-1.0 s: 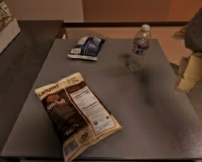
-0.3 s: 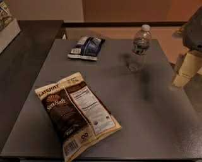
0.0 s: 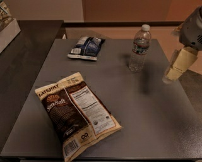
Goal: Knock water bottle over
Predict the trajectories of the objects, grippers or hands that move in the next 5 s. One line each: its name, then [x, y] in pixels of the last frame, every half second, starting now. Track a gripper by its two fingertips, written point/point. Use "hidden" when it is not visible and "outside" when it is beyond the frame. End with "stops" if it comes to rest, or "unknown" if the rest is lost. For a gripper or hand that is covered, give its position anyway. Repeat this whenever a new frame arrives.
clear plastic water bottle: [140, 50] [140, 50] [140, 50] [140, 50] [140, 50] [140, 50] [140, 50] [141, 48] [142, 45] [143, 49] [143, 55]
robot gripper: [166, 81]/[172, 33] [158, 72]/[170, 30] [152, 65]/[168, 28] [144, 61]/[161, 30] [138, 58]/[153, 33] [135, 56]/[149, 35] [134, 52]/[141, 41] [135, 49]/[140, 42] [135, 47]/[140, 39] [136, 53]/[140, 44] [136, 60]/[138, 51]

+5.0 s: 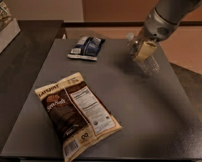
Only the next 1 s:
clear plastic water bottle: [143, 55] [141, 60] [140, 64]
robot gripper: [136, 60]/[138, 51] [135, 66]/[137, 56] [135, 70]/[137, 59]

